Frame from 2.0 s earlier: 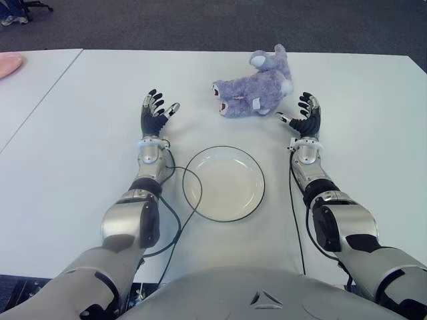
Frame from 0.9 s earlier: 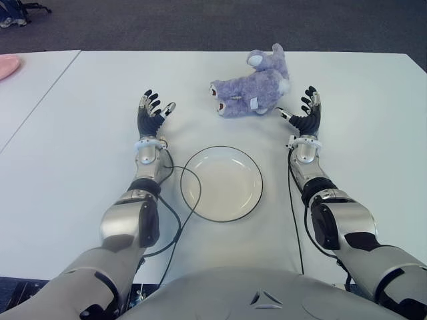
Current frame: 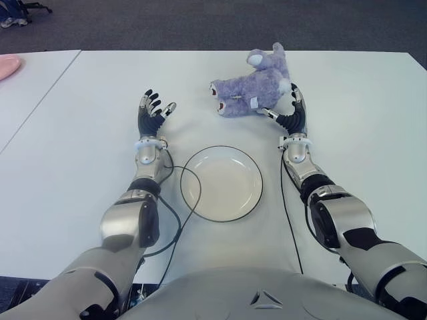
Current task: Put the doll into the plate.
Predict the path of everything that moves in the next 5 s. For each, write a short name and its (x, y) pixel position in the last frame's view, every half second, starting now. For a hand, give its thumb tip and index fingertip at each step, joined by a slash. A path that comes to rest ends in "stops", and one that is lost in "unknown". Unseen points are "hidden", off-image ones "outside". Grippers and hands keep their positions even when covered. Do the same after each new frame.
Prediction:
right robot hand: (262, 110)/(292, 84) (268, 109)/(293, 83) (274, 96)/(298, 70) (278, 89)/(297, 65) (279, 83)/(300, 57) (278, 79)/(296, 50) (278, 78)/(291, 51) (268, 84)/(281, 57) (250, 94)/(268, 67) (248, 95)/(265, 69) (246, 97)/(262, 70)

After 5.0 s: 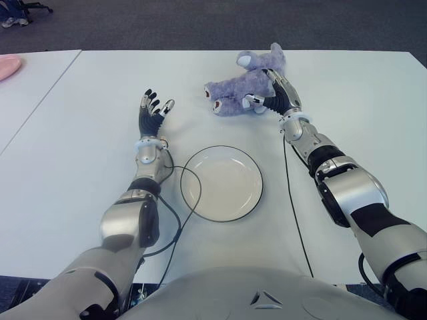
purple plush rabbit doll: (251, 86) (251, 86) (256, 85) (261, 84) (267, 75) (282, 59) (280, 64) (266, 87) (263, 88) stops
right robot hand: (246, 97)/(262, 70) (248, 98)/(263, 71) (260, 93)/(274, 72) (272, 88)/(285, 74) (280, 81)/(296, 75) (290, 67)/(309, 67) (297, 48)/(315, 49) (304, 24)/(321, 28) (301, 25)/(317, 28) (297, 29)/(311, 30) (284, 54)/(293, 44)

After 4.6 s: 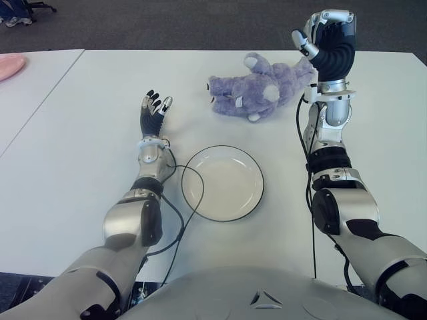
right robot hand: (295, 31)/(308, 32) (281, 60)/(289, 47) (267, 89)/(270, 62) (254, 118)/(251, 77) (253, 117)/(254, 76) (256, 109)/(260, 66) (257, 100)/(263, 58) (258, 94)/(265, 53) (259, 92)/(265, 50) (252, 102)/(259, 68) (250, 104)/(258, 73)

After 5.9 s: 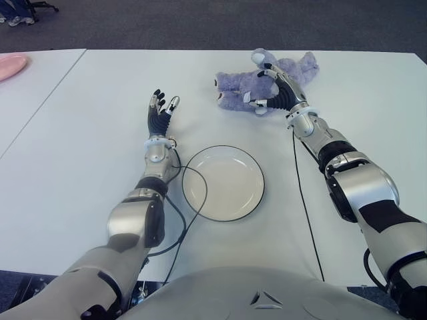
left robot hand: (177, 97)/(159, 90) (177, 97)/(159, 90) (177, 97)/(160, 91) (177, 96)/(164, 92) (175, 95)/(165, 92) (173, 94)/(165, 91) (172, 94)/(165, 93) (186, 89)/(175, 87) (198, 90)/(184, 86) (206, 97)/(192, 88) (207, 97)/(193, 89)
right robot hand: (249, 102)/(258, 75) (268, 88)/(269, 78) (279, 82)/(279, 74) (280, 81)/(280, 73) (285, 78)/(283, 71) (274, 96)/(269, 86) (281, 128)/(274, 123) (286, 121)/(279, 114) (286, 116)/(284, 98) (282, 115)/(289, 79) (282, 104)/(294, 67)

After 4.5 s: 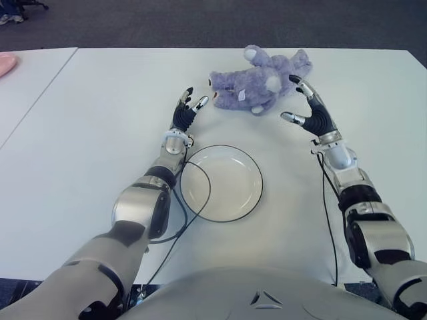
purple plush rabbit doll: (265, 82) (265, 82) (265, 82) (265, 82) (265, 82) (264, 82) (259, 84) (261, 88) (269, 90) (287, 94) (299, 99)
white plate with dark rim: (223, 183) (224, 184) (225, 184) (226, 185) (227, 185) (227, 185) (231, 185) (233, 186) stops
left robot hand: (207, 97)/(192, 88) (207, 97)/(193, 89) (206, 96)/(195, 89) (206, 96)/(195, 90) (203, 94)/(195, 89) (202, 94)/(195, 89) (204, 94)/(197, 90) (206, 95)/(199, 90) stops
right robot hand: (282, 115)/(290, 77) (283, 103)/(294, 66) (283, 91)/(299, 55) (279, 84)/(297, 49) (255, 96)/(270, 62) (246, 100)/(259, 68) (241, 106)/(252, 75) (253, 116)/(259, 84) (271, 123)/(284, 108) (286, 148)/(297, 136) (296, 169)/(303, 155)

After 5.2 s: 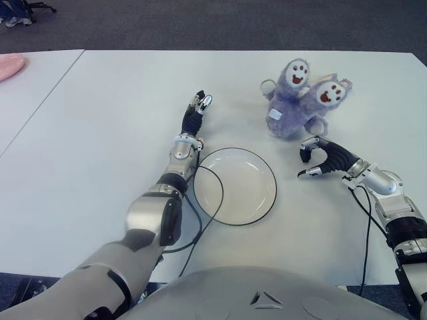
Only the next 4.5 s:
purple plush rabbit doll: (302, 101) (300, 99) (298, 98) (296, 96) (295, 96) (289, 93) (282, 90) (277, 90) stops
right robot hand: (298, 175)/(305, 161) (293, 170)/(300, 156) (288, 164)/(296, 151) (284, 159)/(292, 147) (280, 155)/(288, 144) (274, 145)/(278, 133) (275, 151)/(276, 132) (281, 170)/(281, 143) (286, 181)/(288, 151) (288, 179)/(291, 151)

